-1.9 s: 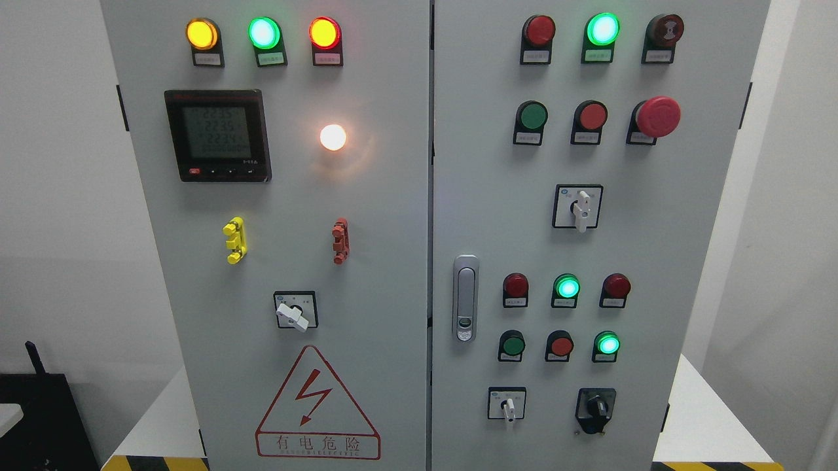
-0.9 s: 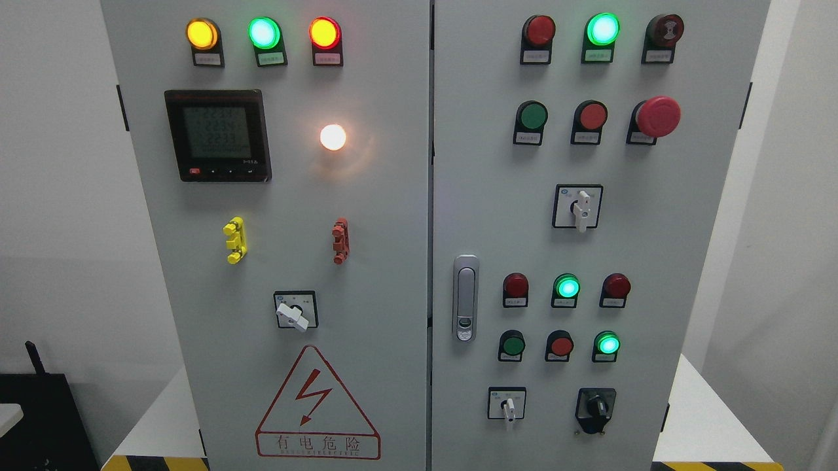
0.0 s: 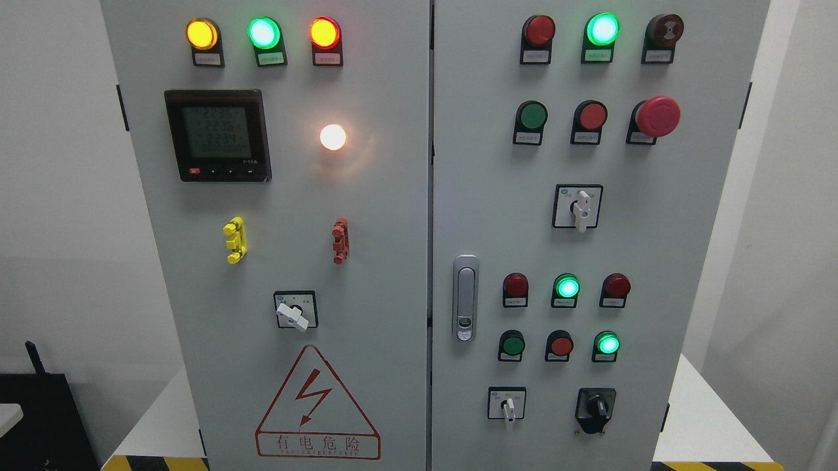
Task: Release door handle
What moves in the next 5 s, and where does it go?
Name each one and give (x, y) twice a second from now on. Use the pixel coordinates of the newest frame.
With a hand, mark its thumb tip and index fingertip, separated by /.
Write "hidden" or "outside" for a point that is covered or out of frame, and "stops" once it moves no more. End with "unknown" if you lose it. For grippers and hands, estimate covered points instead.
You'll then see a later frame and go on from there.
right robot hand: outside outside outside outside (455, 470)/(485, 433) (452, 470)/(478, 416) (449, 462)/(479, 385) (451, 446)/(479, 371) (450, 433)/(477, 359) (450, 419)/(475, 346) (447, 414)/(470, 340)

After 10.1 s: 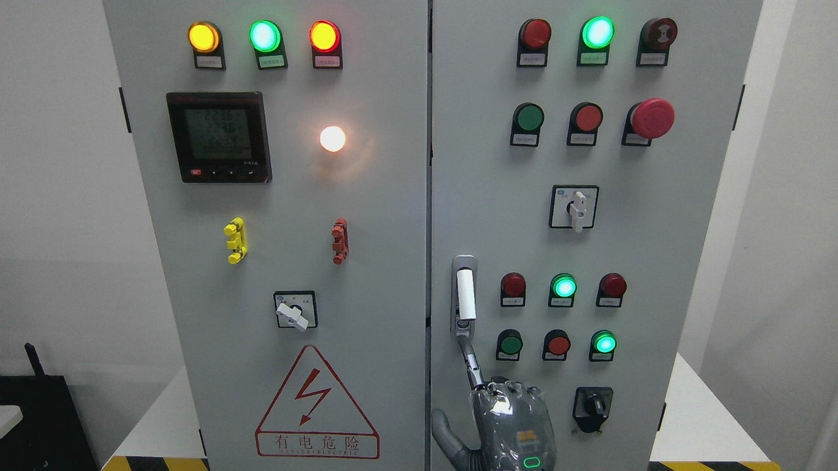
right robot hand: (437, 412)/(462, 336) (438, 407)/(463, 333) (440, 404)/(465, 331) (441, 408)/(464, 344) (440, 415)/(461, 369) (442, 417)/(464, 393) (447, 411)/(477, 419) (452, 403)/(480, 432) (454, 399)/(483, 438) (465, 415)/(495, 453) (470, 421)/(504, 457)

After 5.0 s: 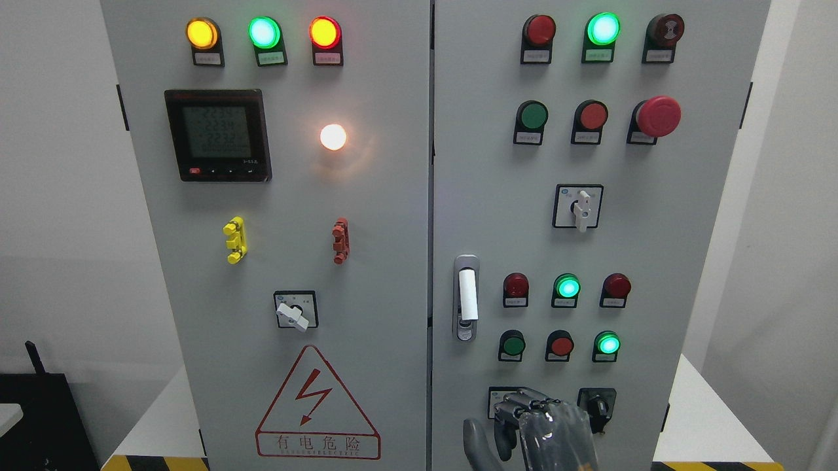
right robot hand: (470, 421)/(504, 457) (457, 425)/(501, 453) (445, 424)/(494, 451) (444, 411)/(493, 439) (452, 390)/(498, 420) (458, 372)/(503, 405) (463, 360)/(506, 394) (465, 351)/(507, 385) (466, 343)/(508, 377) (464, 336)/(504, 373) (462, 334)/(501, 369)

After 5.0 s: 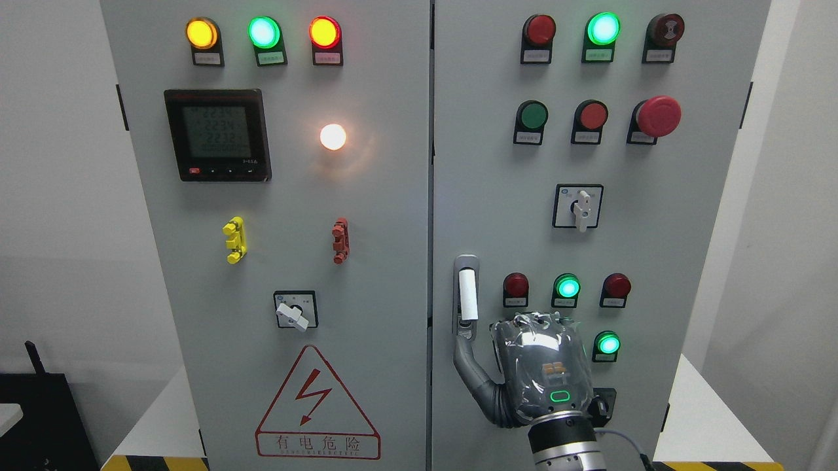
right robot hand: (462, 334)/(501, 369) (460, 331)/(500, 365) (457, 329)/(499, 362) (455, 327)/(498, 359) (453, 324)/(498, 356) (452, 322)/(496, 354) (453, 321)/(496, 353) stops

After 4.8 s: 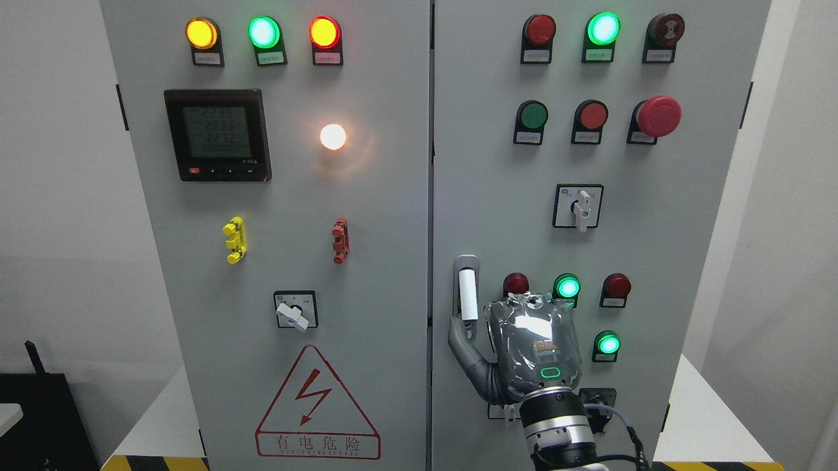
right robot hand: (454, 317)/(495, 352) (456, 315)/(496, 352) (458, 314)/(497, 352) (460, 313)/(498, 352) (462, 312)/(500, 351) (464, 311)/(501, 351) (465, 311)/(501, 351) (466, 311)/(503, 351) (469, 311)/(504, 350) stops

